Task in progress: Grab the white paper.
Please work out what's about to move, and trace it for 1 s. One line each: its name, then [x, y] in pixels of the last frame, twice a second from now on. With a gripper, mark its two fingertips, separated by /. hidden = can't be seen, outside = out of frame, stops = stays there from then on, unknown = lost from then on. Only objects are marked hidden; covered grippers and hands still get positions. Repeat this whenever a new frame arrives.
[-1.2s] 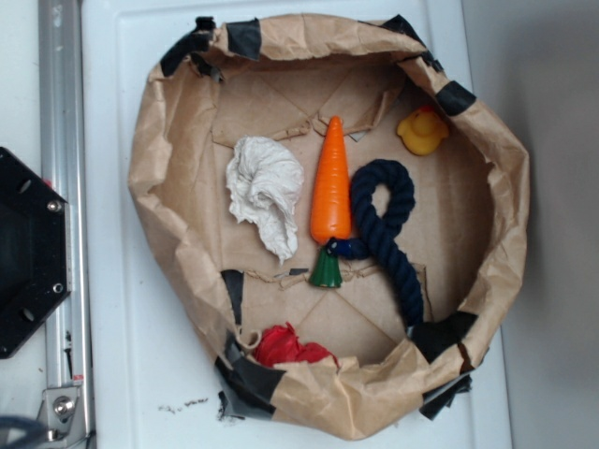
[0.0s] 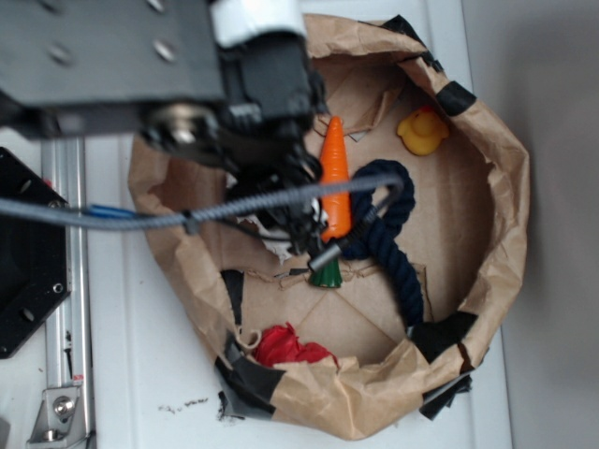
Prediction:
black robot gripper: [273, 213]/[262, 117] [275, 245]/[277, 145] [267, 237]/[272, 145]

